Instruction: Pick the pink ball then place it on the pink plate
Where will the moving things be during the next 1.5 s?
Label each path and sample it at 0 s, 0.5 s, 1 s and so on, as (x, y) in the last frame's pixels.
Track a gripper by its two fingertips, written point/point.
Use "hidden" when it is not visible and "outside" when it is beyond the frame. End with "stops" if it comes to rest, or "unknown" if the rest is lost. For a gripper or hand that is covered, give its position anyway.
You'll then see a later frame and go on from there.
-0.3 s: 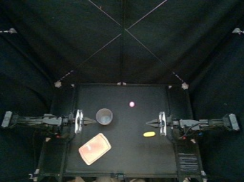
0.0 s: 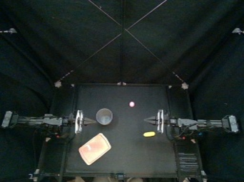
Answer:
right gripper: (143, 120)/(143, 120) (136, 113)/(139, 107) (131, 108)/(135, 101) (130, 106)/(133, 101)

